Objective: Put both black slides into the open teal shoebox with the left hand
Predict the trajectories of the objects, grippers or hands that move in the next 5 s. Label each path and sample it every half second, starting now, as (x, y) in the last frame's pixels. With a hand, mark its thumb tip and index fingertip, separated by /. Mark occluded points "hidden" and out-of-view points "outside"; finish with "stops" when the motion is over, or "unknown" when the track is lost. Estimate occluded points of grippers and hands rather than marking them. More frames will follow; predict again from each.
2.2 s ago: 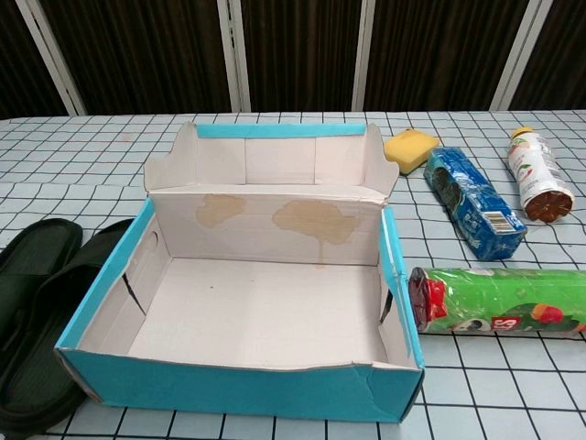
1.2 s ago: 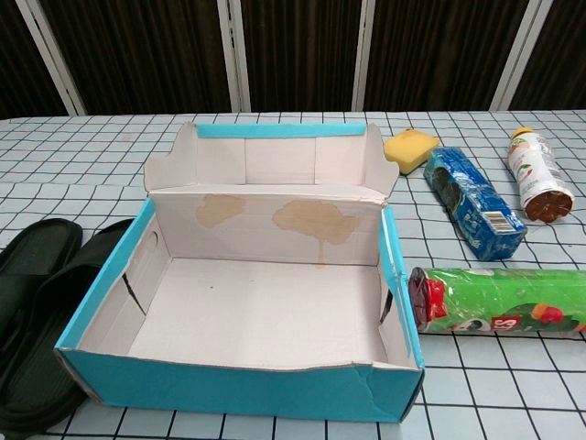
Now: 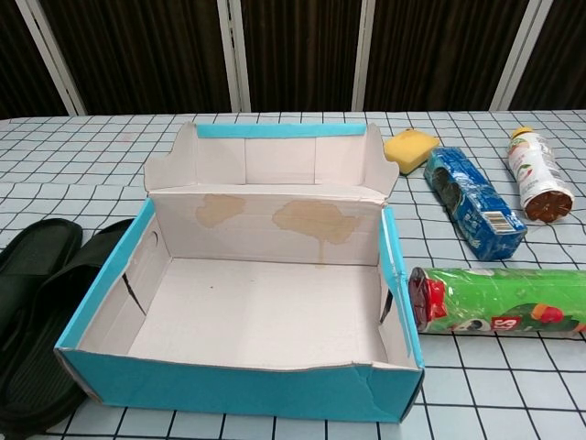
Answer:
black slide sandal: (13, 293) (9, 291) (8, 291) (10, 291) (14, 290) (10, 276) (0, 225) (18, 120) (117, 97) (243, 149) (276, 200)
five-fingered robot hand: outside outside outside outside outside outside outside outside (61, 99)/(84, 65) (206, 156)/(229, 151) (243, 210)/(267, 209)

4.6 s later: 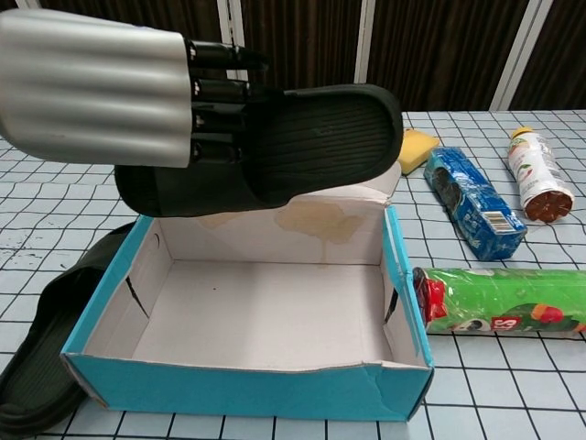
black slide sandal: (259, 148) (280, 213) (273, 239) (262, 258) (247, 264) (246, 251) (251, 237) stops
black slide sandal: (70, 330) (70, 330) (69, 329) (58, 326) (40, 324) (38, 323) (44, 322) stops
open teal shoebox: (256, 281) (256, 281) (256, 280) (245, 278) (226, 276) (224, 266) (230, 258) stops
five-fingered robot hand: (220, 158)/(244, 154) (249, 223)/(273, 223) (243, 247)/(265, 254) (234, 267)/(257, 278) (229, 273)/(252, 285) (226, 256)/(269, 259) (221, 228)/(300, 221) (170, 193)/(283, 143) (50, 199)/(144, 122) (18, 236)/(90, 162) (43, 263)/(112, 190)

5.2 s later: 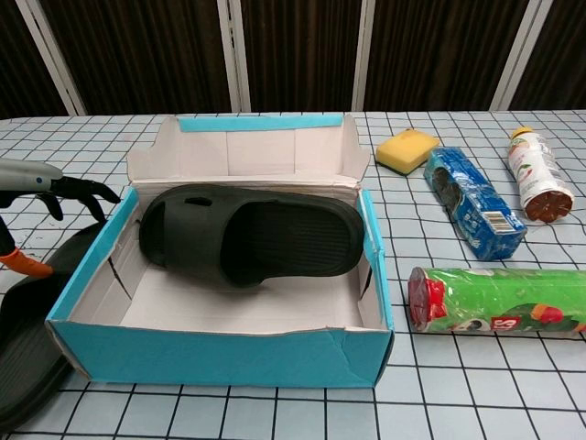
black slide sandal: (44, 322) (38, 334) (38, 334) (29, 268) (69, 99) (244, 131) (253, 204) (243, 268) (223, 295) (222, 289) (222, 289)
open teal shoebox: (231, 258) (231, 258) (231, 258) (231, 258) (231, 258) (231, 258) (231, 258) (228, 260) (217, 262) stops
five-fingered robot hand: (52, 271)/(120, 201) (52, 309)/(125, 229) (60, 308)/(112, 240) (32, 244)/(87, 200) (50, 78)/(145, 14) (203, 137)/(344, 112) (248, 223)/(352, 213) (260, 290)/(338, 300) (252, 312)/(324, 334) (248, 298)/(338, 315) (230, 262)/(336, 254)

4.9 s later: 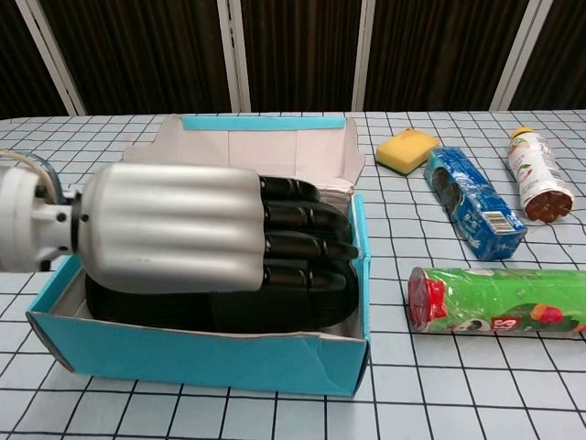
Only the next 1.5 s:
five-fingered robot hand: (233, 275)/(346, 282) (215, 208)/(295, 140) (62, 101)/(137, 0) outside

